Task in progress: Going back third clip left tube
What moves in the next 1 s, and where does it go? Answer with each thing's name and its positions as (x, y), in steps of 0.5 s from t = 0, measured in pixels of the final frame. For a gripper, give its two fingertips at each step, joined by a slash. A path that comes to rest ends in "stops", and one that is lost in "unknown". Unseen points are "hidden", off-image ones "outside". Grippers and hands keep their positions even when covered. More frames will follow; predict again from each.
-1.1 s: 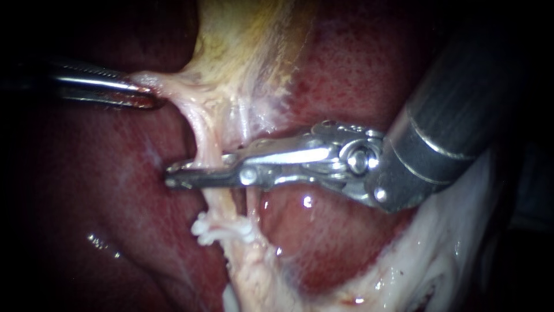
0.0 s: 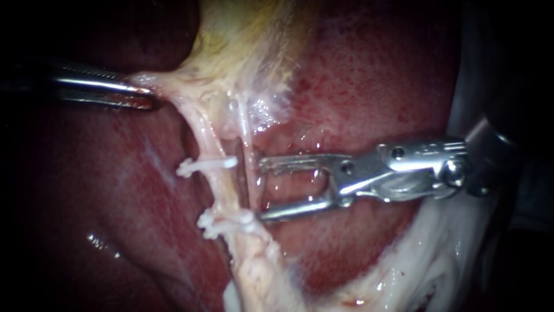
white surgical clip: (206, 166) (206, 166) (229, 168)
pale pink duct: (216, 165) (216, 165) (240, 171)
left gripper: (157, 87)/(158, 104) (156, 87)/(158, 105) (185, 101)/(187, 117)
right gripper: (261, 164)/(257, 217) (330, 156)/(331, 212) (352, 142)/(353, 200)

